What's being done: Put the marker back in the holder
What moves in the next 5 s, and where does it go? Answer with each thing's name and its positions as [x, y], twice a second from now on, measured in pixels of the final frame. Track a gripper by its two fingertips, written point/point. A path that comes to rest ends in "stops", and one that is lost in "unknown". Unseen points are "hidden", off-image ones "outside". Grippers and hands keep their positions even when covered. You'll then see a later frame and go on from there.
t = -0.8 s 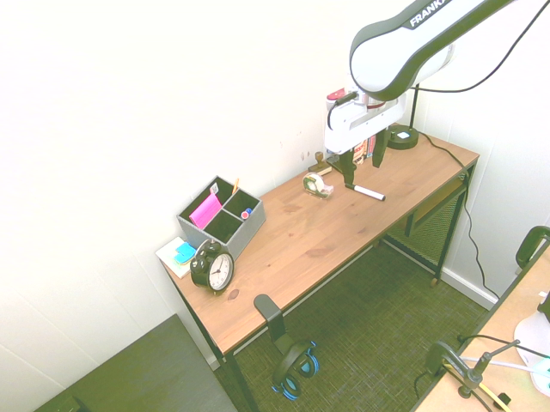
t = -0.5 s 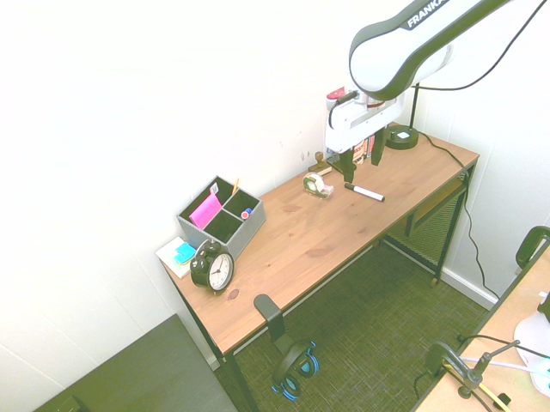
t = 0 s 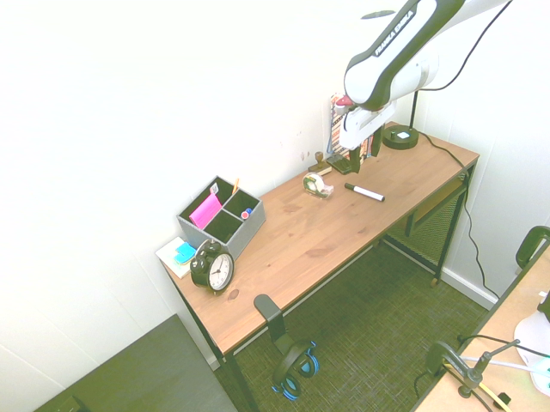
white marker with black cap: [364, 191] [364, 191] [364, 191] [364, 191] [363, 185] [362, 179] [357, 161] [304, 199] [249, 221] [240, 225] [231, 231]
robot gripper: [356, 173]/[374, 156] [373, 193]/[385, 176] [369, 206]/[380, 190] [370, 204]/[377, 194] [371, 195]/[377, 188] [372, 186]/[376, 181] [369, 165]/[375, 160] [314, 203]/[322, 197] [255, 227]/[262, 221] [242, 229]/[250, 224] [233, 236]/[241, 231]

